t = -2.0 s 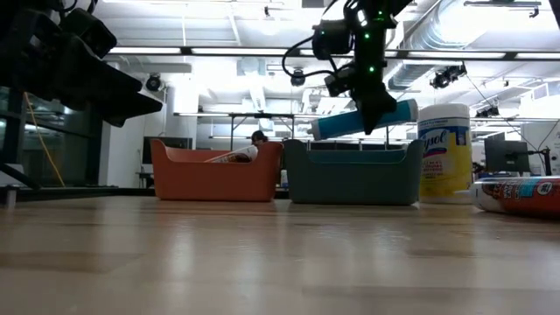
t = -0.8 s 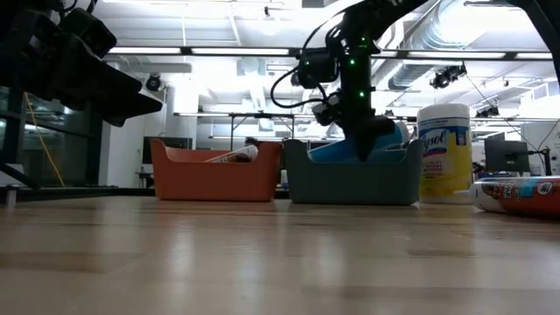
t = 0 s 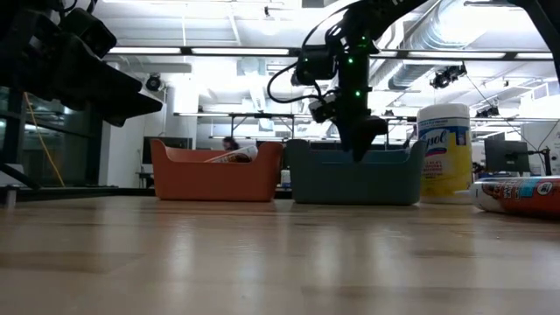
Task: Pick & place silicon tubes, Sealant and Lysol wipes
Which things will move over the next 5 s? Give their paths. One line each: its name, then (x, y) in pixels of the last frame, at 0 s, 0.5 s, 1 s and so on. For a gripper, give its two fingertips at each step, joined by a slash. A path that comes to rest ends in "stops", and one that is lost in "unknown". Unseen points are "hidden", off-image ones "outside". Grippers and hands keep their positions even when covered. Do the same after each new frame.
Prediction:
robot's right gripper: (358, 161)/(348, 151) (360, 159)/(353, 146) (356, 152)/(357, 145) (346, 119)/(361, 123) (353, 116)/(375, 124) (388, 113)/(411, 118) (423, 97)/(445, 101) (468, 78)/(500, 78) (476, 63)/(514, 67) (515, 135)/outside outside

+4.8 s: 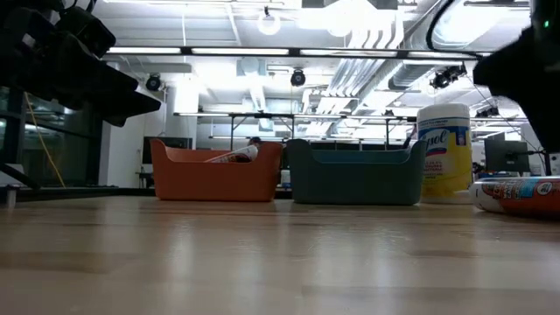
red and white sealant tube: (544, 197) (545, 197) (546, 197) (545, 196) (520, 187) (491, 136) (428, 69) (358, 31) (312, 19) (303, 21) (301, 26)
robot's left gripper: (159, 104)/(137, 84) (159, 104)/(137, 84) (159, 104)/(137, 85) (159, 104)/(137, 84) (159, 104)/(137, 84) (159, 102)/(138, 82) (162, 96)/(142, 74) (170, 26)/outside outside (251, 3)/outside (281, 9)/outside
robot's right gripper: (554, 152)/outside (557, 212)/outside outside outside (558, 221)/outside (505, 159)/(529, 173) (417, 92)/(427, 109) (341, 36)/(348, 51) (285, 16)/(291, 34) (278, 11)/(283, 28) (279, 28)/(285, 41)

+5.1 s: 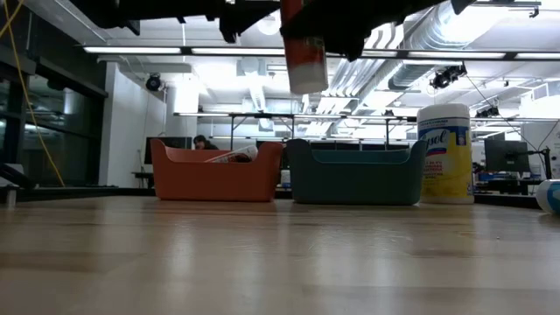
red and white sealant tube: (302, 27) (296, 29) (284, 30) (262, 30) (254, 28) (254, 27) (254, 31) (251, 39) (242, 51) (233, 64) (226, 93)
robot's left gripper: (282, 5)/outside outside outside (295, 2)/outside (298, 2)/outside (297, 1)/outside (297, 2)/outside (296, 14)/outside (278, 48)/(281, 39) (261, 76)/(264, 74) (246, 98)/(248, 98)
robot's right gripper: (280, 32)/(286, 45) (275, 31)/(282, 44) (264, 31)/(270, 46) (245, 16)/(252, 32) (232, 27)/(240, 42) (232, 25)/(239, 39) (233, 26)/(240, 42) (251, 46)/(267, 67) (318, 80)/(336, 87) (331, 74)/(348, 85) (351, 112)/(368, 123)

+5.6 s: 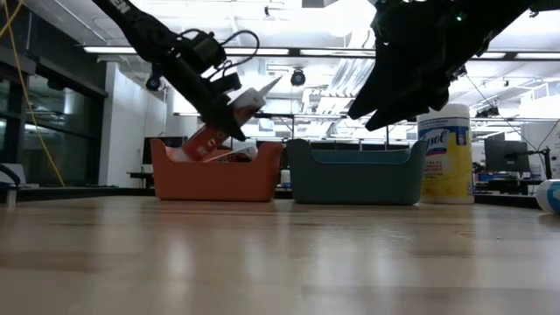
red and white sealant tube: (219, 128) (216, 135) (215, 144) (219, 160) stops
robot's left gripper: (244, 136)/(246, 137) (234, 150)/(236, 152) (230, 152)/(232, 156) (229, 152)/(231, 157) (233, 126)/(237, 129) (228, 87)/(228, 85) (220, 81)/(220, 81) (192, 71)/(192, 71) (166, 78)/(166, 78) (150, 92)/(150, 92) (139, 74)/(139, 74)
robot's right gripper: (349, 115)/(366, 128) (349, 115)/(366, 128) (349, 115)/(366, 128) (350, 115)/(366, 129) (350, 115)/(366, 129) (350, 115)/(366, 129) (352, 117)/(367, 132) (350, 104)/(367, 124) (369, 44)/(382, 75) (412, 20)/(433, 41) (474, 47)/(510, 55)

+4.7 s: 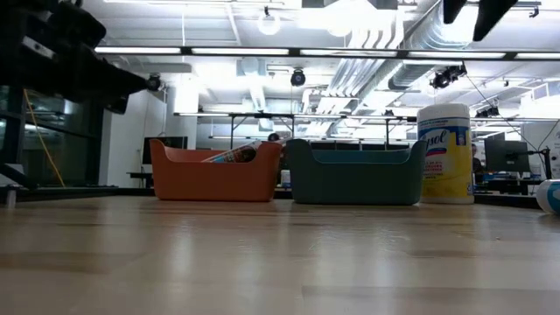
robot's left gripper: (146, 88)/(146, 88) (134, 66)/(134, 66) stops
robot's right gripper: (447, 27)/(475, 41) (548, 86)/outside outside outside outside outside outside outside outside outside outside

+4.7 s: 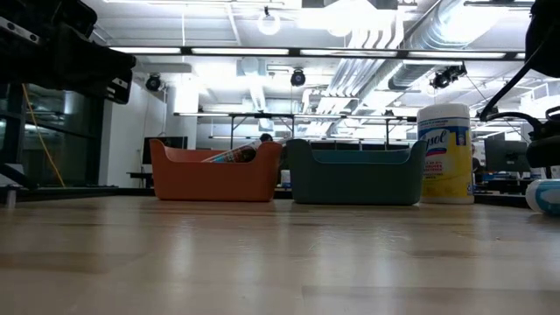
blue and white silicone tube: (553, 198) (550, 198) (537, 196) (507, 166) (470, 147) (433, 127) (394, 92) (353, 46) (337, 32) (334, 36) (341, 38)
robot's right gripper: outside outside outside (500, 182)/(529, 189) (434, 156)/(456, 168) (408, 136)/(426, 150) (376, 103)/(392, 115) (331, 41)/(342, 55) (318, 34)/(327, 48) (316, 39)/(325, 50) (330, 52)/(337, 60)

